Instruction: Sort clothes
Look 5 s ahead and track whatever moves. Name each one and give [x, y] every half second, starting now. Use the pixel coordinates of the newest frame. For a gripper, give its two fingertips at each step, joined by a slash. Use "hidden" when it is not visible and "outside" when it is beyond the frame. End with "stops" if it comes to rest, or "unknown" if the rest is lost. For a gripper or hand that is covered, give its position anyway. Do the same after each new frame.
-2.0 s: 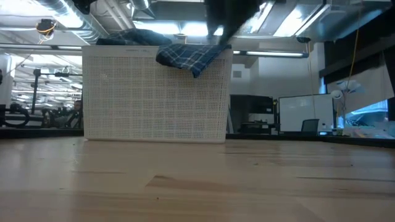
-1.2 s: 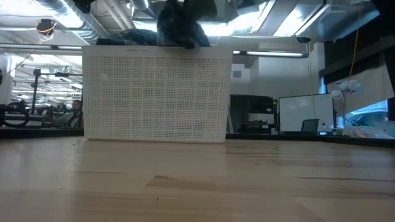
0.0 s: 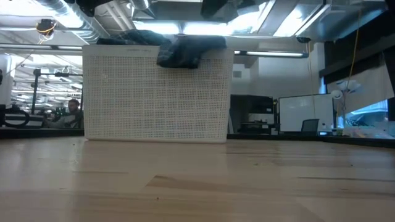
blue plaid garment: [167, 48] [166, 52] [155, 39] [148, 42] [148, 42] [148, 42] [148, 42] [148, 42] [149, 42] [152, 42] [152, 43]
left gripper: outside outside outside outside outside [124, 11]/[122, 13] [121, 9]/[119, 11] [97, 9]/[95, 12] [68, 7]/[66, 10] [91, 37]/[89, 39] [94, 42]/[92, 45]
right gripper: [203, 18]/[208, 18] [202, 72]/[209, 83] [170, 45]/[175, 50] [183, 43]/[187, 44] outside outside [250, 40]/[254, 47] [269, 42]/[270, 45] [278, 45]/[279, 49] [274, 55]/[275, 58] [288, 51]/[289, 54]

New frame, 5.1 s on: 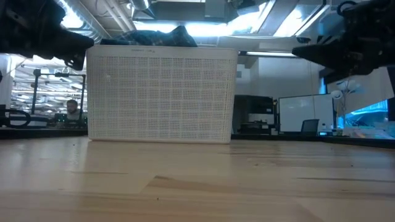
left gripper: [94, 42]/[92, 44] [96, 43]/[95, 46] [100, 45]/[98, 48] stops
right gripper: [291, 50]/[293, 53] [302, 53]/[303, 56] [305, 53]/[307, 56] [305, 56]/[307, 60] stops

